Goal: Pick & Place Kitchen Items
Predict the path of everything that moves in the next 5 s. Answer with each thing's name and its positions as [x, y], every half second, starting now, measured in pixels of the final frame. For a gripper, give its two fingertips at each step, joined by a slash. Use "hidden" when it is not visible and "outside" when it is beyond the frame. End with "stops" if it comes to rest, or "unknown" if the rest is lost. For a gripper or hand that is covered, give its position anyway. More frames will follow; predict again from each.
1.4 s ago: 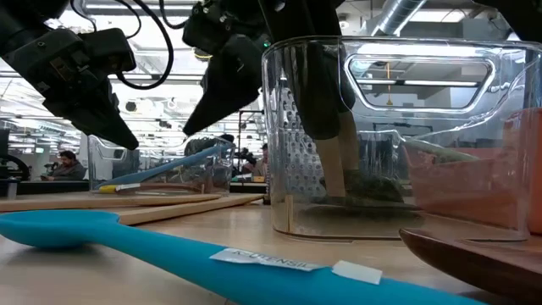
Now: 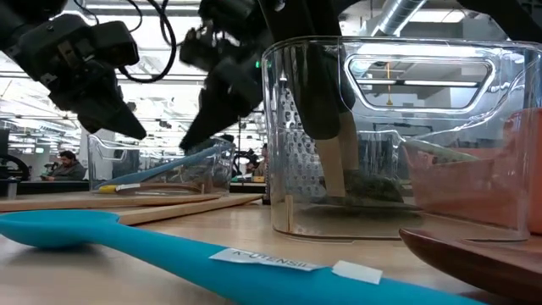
robot's left gripper: [144, 135]/[144, 135] [158, 149]/[158, 149] [170, 177]/[170, 177] [203, 138]/[203, 138] [214, 110]/[214, 110] [239, 114]/[239, 114] [222, 76]/[222, 76] [215, 80]/[215, 80] [212, 70]/[212, 70] outside outside
robot's right gripper: [184, 144]/[184, 144] [229, 66]/[229, 66] [292, 26]/[292, 26] [331, 17]/[331, 17] [354, 22]/[354, 22] [382, 32]/[382, 32] [395, 36]/[395, 36] [393, 44]/[393, 44] stops

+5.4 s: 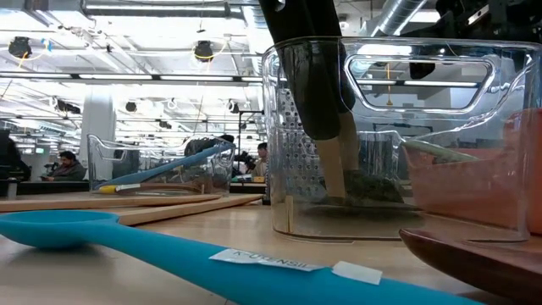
slotted wooden spoon: [110, 201] [110, 201] [110, 201] [110, 201] [110, 201] [110, 201] [110, 201] [110, 201] [110, 197] [112, 192] [117, 183]
light wooden spatula: [190, 208] [190, 208] [190, 208] [190, 208] [190, 208] [190, 208] [190, 208] [190, 208] [227, 212] [249, 213] [252, 213]
robot's left gripper: outside outside [199, 98]/[199, 97] [187, 173]/[187, 173] [181, 184]/[181, 184] [189, 182]/[189, 189] [186, 191]/[187, 205] [188, 206]/[191, 215] [189, 214]/[189, 214] [203, 202]/[203, 202] [198, 189]/[198, 189]

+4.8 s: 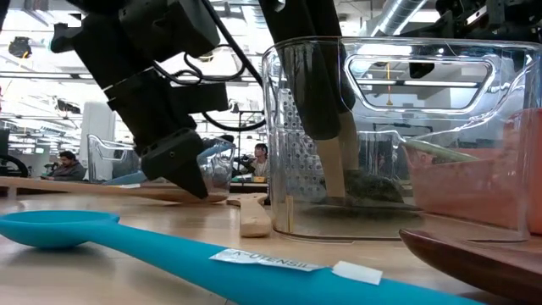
slotted wooden spoon: [114, 190] [121, 174] [127, 158] [163, 125] [164, 87] [178, 85] [167, 120] [158, 138] [152, 146] [150, 151] [149, 154]
clear plastic bin: [160, 168] [160, 168] [160, 168] [160, 168] [160, 168] [160, 168] [160, 168] [152, 167] [142, 167] stops
robot's left gripper: [202, 195]/[202, 195] [206, 152]/[206, 152] [212, 120]/[212, 120] [213, 70]/[213, 70] [202, 39]/[202, 39] [209, 34]/[209, 34] [202, 76]/[202, 76] [198, 96]/[198, 96] [197, 114]/[197, 114] [200, 117]/[200, 117] [197, 119]/[202, 119]

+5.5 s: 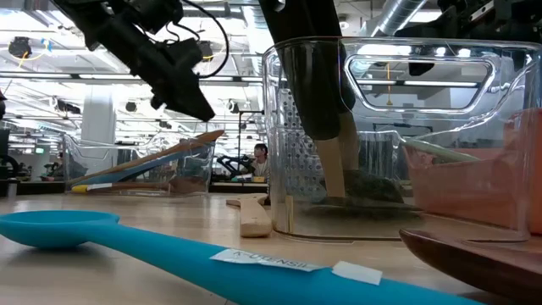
robot's left gripper: [209, 117]/[212, 116] [198, 102]/[198, 102] [163, 145]/[163, 145] [192, 175]/[193, 175] [233, 155]/[233, 155] [254, 125]/[254, 125] [255, 124]/[255, 124] [256, 122]/[256, 122] [255, 123]/[255, 123] [252, 149]/[252, 149] [248, 156]/[248, 156]

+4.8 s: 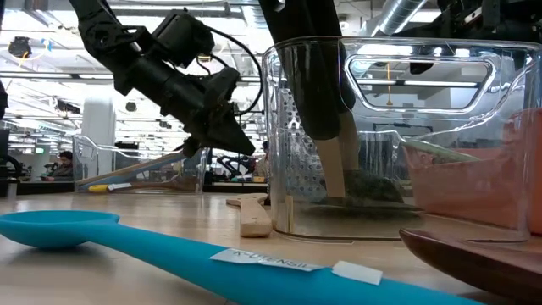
robot's left gripper: [252, 151]/[252, 151] [248, 150]/[248, 149] [257, 99]/[257, 99] outside outside outside outside outside outside outside outside
robot's right gripper: [390, 38]/[390, 38] [390, 39]/[390, 39] [390, 39]/[390, 39] [390, 39]/[390, 39] [392, 32]/[392, 32] [393, 17]/[393, 17] outside outside outside outside outside

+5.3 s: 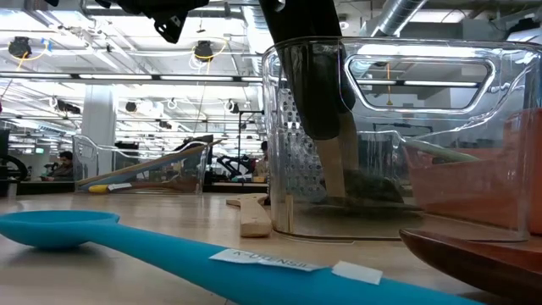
robot's left gripper: outside outside [207, 1]/[207, 0] [206, 3]/[206, 2] [205, 5]/[205, 5] [203, 9]/[203, 9] stops

